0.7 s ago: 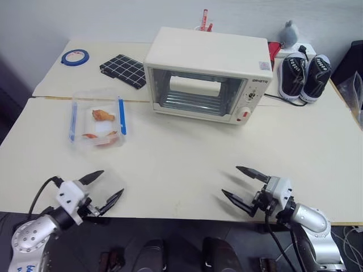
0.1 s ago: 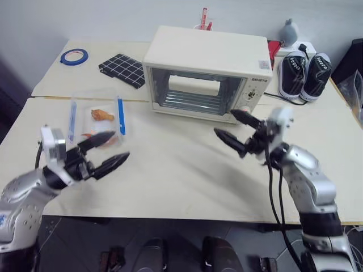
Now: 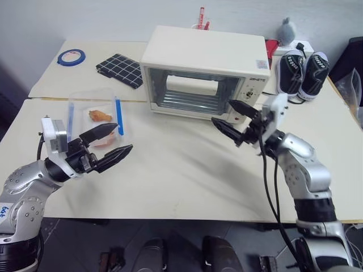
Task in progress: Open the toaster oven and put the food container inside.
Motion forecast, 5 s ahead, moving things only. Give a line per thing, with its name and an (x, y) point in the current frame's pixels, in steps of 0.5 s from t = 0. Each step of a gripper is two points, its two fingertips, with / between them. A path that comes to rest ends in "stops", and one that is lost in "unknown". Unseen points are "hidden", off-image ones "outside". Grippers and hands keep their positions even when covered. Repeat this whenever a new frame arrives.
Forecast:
toaster oven glass door: (196, 94) (190, 106) (185, 118) (184, 130) (184, 138) stops
clear food container with blue clips: (98, 120) (98, 120) (98, 120) (98, 120) (98, 120) (98, 120) (98, 120) (98, 120) (104, 122) (104, 116) (127, 114)
chicken drumstick: (103, 116) hidden hidden (103, 116) (103, 116) (103, 116) (103, 116) (103, 115) (113, 116) (111, 120) (116, 127)
chicken wing: (102, 139) (102, 139) (102, 139) (102, 139) hidden (102, 139) (102, 139) (103, 139) (103, 139) (91, 132) (108, 124)
left gripper: (118, 124)/(133, 145) (128, 113)/(137, 125) (137, 101)/(141, 106) (154, 118)/(155, 120) (145, 139)/(150, 144) (88, 154)/(106, 161) (57, 168)/(78, 172) (92, 143)/(95, 150) (93, 140)/(94, 143) (80, 131)/(82, 134) (97, 117)/(98, 119)
right gripper: (228, 101)/(211, 118) (217, 117)/(202, 137) (207, 133)/(193, 157) (223, 153)/(211, 178) (242, 158)/(229, 183) (220, 138)/(212, 168) (214, 139)/(208, 170) (218, 145)/(213, 177) (222, 148)/(215, 179) (223, 149)/(216, 179) (236, 153)/(226, 182)

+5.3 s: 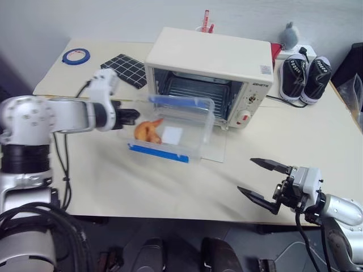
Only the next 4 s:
toaster oven glass door: (184, 138) (184, 138) (184, 138) (184, 138) (184, 138) (184, 138) (184, 138) (184, 132) (183, 93)
clear food container with blue clips: (171, 127) (182, 125) (181, 127) (186, 125) (191, 103) (191, 90) (189, 91) (188, 91) (185, 92)
chicken drumstick: (153, 135) (163, 131) (164, 131) (167, 129) (173, 108) (175, 96) (176, 97) (176, 97) hidden
chicken wing: (146, 129) (157, 125) (158, 126) (161, 124) (167, 104) (169, 91) (167, 92) (167, 92) hidden
left gripper: (139, 113)/(140, 116) (155, 108)/(156, 111) (160, 96)/(160, 99) (149, 144)/(150, 146) (170, 124)/(171, 125) (168, 113)/(170, 118) (129, 131)/(136, 147) (115, 134)/(125, 155) (109, 121)/(122, 142)
right gripper: (250, 159)/(237, 186) (258, 160)/(239, 185) (248, 159)/(231, 182) (200, 163)/(198, 166) (207, 128)/(207, 129) (220, 119)/(219, 120) (234, 149)/(233, 150) (215, 139)/(214, 140) (222, 90)/(220, 92)

